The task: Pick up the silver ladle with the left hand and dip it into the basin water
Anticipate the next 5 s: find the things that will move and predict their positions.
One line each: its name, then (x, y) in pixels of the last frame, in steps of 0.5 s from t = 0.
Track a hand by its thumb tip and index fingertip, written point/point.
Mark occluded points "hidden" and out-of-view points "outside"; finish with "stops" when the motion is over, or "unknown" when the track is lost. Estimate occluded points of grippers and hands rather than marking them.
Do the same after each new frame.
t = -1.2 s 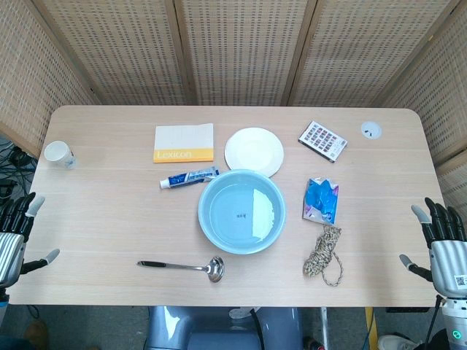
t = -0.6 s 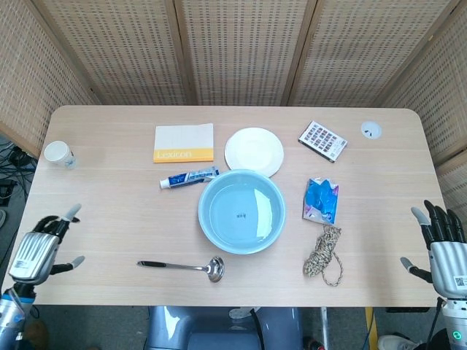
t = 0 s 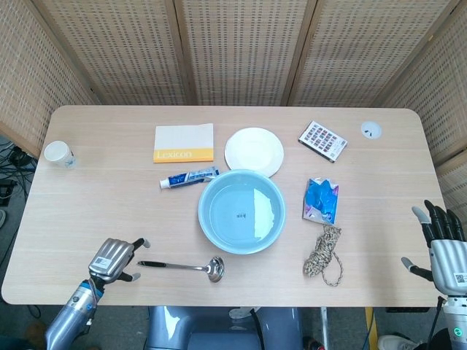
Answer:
silver ladle with black handle: (185, 268) (185, 268) (185, 268) (185, 268) (185, 268) (184, 268) (175, 264) (170, 253) (189, 228) (219, 202) (227, 201)
left robot hand: (139, 275)/(149, 246) (156, 271)/(163, 254) (159, 271)/(165, 259) (160, 270)/(165, 261) (162, 269)/(167, 261) (163, 269)/(167, 262) (153, 264)/(157, 257) (145, 251)/(149, 243) (162, 222)/(166, 214) (197, 194)/(202, 186) (208, 192)/(213, 184)
right robot hand: (402, 258)/(413, 207) (402, 257)/(414, 207) (403, 257)/(414, 206) (403, 257)/(415, 206) (402, 257)/(413, 206) (402, 257)/(413, 206) (402, 257)/(413, 206) (401, 257)/(412, 205) (405, 254)/(417, 202) (413, 250)/(429, 198) (416, 249)/(433, 197)

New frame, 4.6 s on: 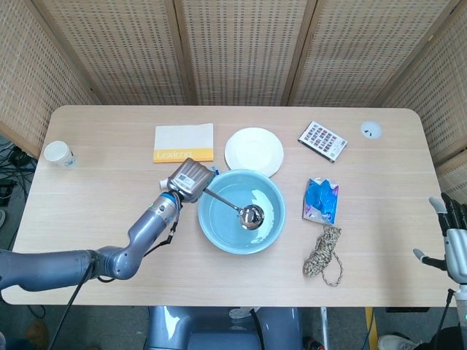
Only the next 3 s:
silver ladle with black handle: (223, 201) (228, 201) (233, 202) (237, 203) (238, 205) (236, 206) (233, 200)
left robot hand: (202, 192)/(208, 184) (210, 192)/(214, 184) (218, 192)/(221, 185) (223, 193)/(227, 186) (223, 195)/(227, 188) (219, 195)/(224, 188) (215, 190)/(220, 182)
right robot hand: (414, 249)/(430, 198) (416, 249)/(433, 197) stops

